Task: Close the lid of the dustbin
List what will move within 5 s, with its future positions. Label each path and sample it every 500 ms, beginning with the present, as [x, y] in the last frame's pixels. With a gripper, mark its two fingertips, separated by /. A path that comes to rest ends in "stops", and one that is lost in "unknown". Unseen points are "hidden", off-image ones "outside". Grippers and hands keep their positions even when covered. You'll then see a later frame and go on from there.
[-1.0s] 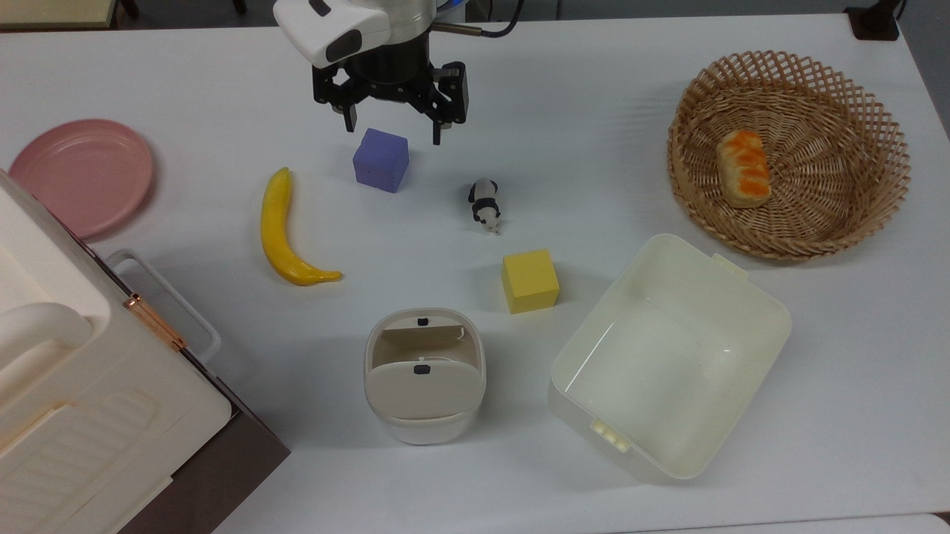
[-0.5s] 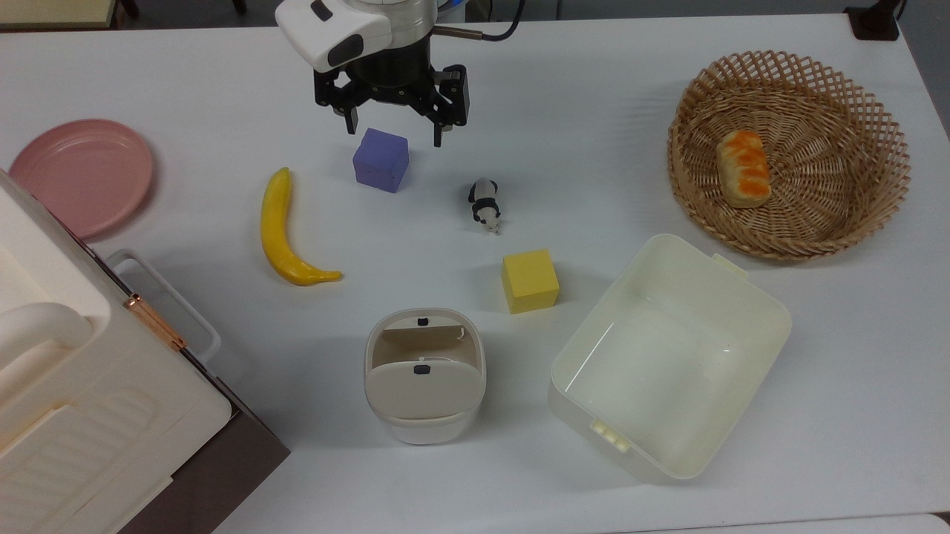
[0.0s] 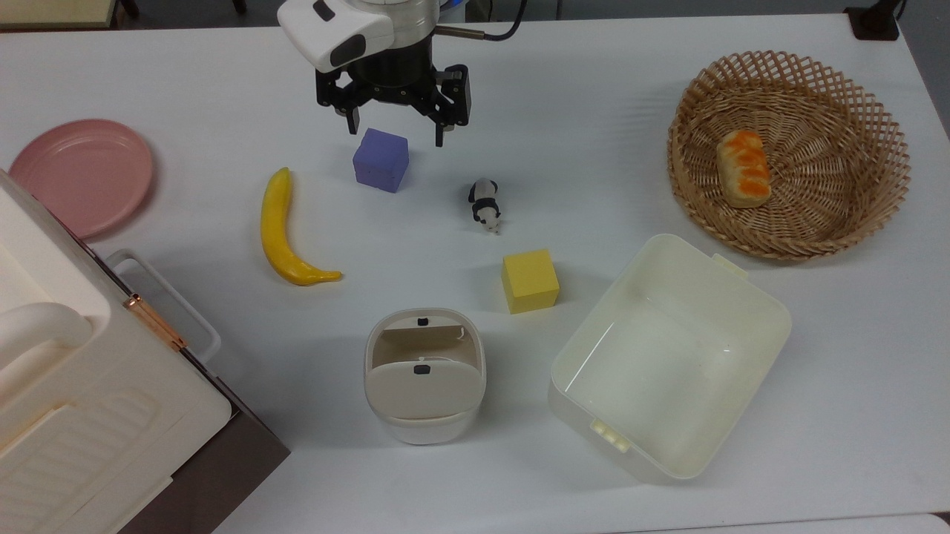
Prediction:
white dustbin lid: [423, 389] [423, 389] [423, 389] [423, 389] [423, 389] [423, 385] [423, 372] [425, 365] stops
gripper: [358, 132]/[436, 143] [371, 200]/[425, 205] [434, 294]/[447, 294] [431, 341]/[434, 341] [408, 379]/[410, 379] [411, 378]/[412, 378] [424, 374]/[425, 374] [432, 370]/[433, 370] [435, 368]/[436, 368] [435, 367]/[436, 367] [414, 280]/[419, 281]

